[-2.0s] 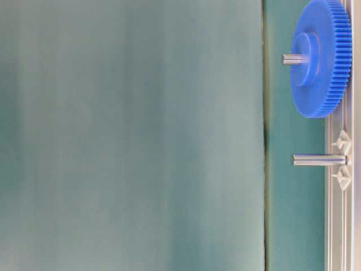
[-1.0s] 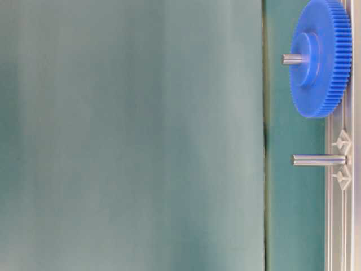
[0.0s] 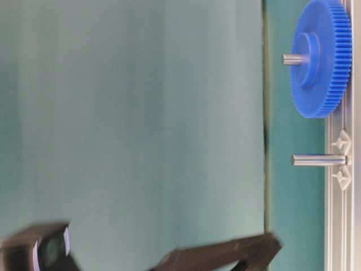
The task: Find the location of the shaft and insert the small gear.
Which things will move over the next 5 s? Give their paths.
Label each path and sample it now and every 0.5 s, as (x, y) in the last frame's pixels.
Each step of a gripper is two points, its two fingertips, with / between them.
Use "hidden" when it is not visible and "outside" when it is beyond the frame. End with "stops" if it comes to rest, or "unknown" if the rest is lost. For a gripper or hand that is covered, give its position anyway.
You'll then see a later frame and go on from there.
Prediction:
black robot gripper: (281, 246)/(274, 237) (324, 223)/(319, 213) (353, 216)/(351, 207) (360, 213)/(360, 206) (360, 210)/(360, 203) (360, 214)/(360, 202) (360, 217)/(360, 200) (360, 213)/(360, 198) (360, 203)/(360, 193) (360, 199)/(360, 191) (360, 203)/(360, 193)

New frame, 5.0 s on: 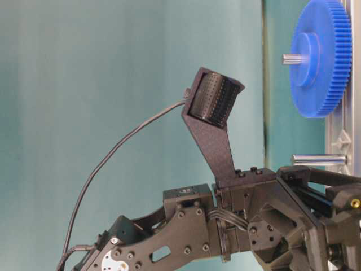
small blue gear: hidden hidden hidden hidden hidden (358, 185) (275, 178) (214, 175) (211, 172) (232, 169) (265, 164)
black robot gripper: (360, 203)/(360, 193) (360, 207)/(360, 195) (360, 205)/(360, 196) (360, 202)/(360, 195) (360, 203)/(360, 193) (360, 191)/(354, 177) (269, 181)/(260, 168) (208, 178)/(205, 165) (205, 177)/(202, 163) (228, 172)/(223, 159) (263, 167)/(257, 156)

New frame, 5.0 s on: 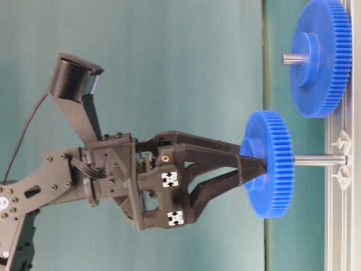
small blue gear: (269, 164) (285, 158) (294, 156) (290, 163) (290, 161) (291, 161) (304, 160) (318, 160) stops
black robot gripper: (266, 167)/(261, 156) (284, 160)/(278, 150) (293, 156)/(287, 148) (290, 167)/(283, 157) (290, 163)/(284, 154) (291, 161)/(285, 152) (276, 160)/(271, 153) (248, 157)/(246, 151) (231, 154)/(230, 146) (230, 156)/(229, 149) (222, 163)/(221, 156)

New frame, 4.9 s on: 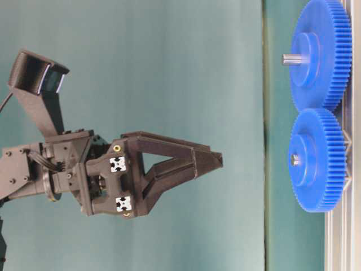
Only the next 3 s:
black robot gripper: (222, 163)/(222, 156) (221, 164)/(221, 156) (213, 159)/(212, 151) (202, 155)/(201, 147) (202, 156)/(201, 148) stops

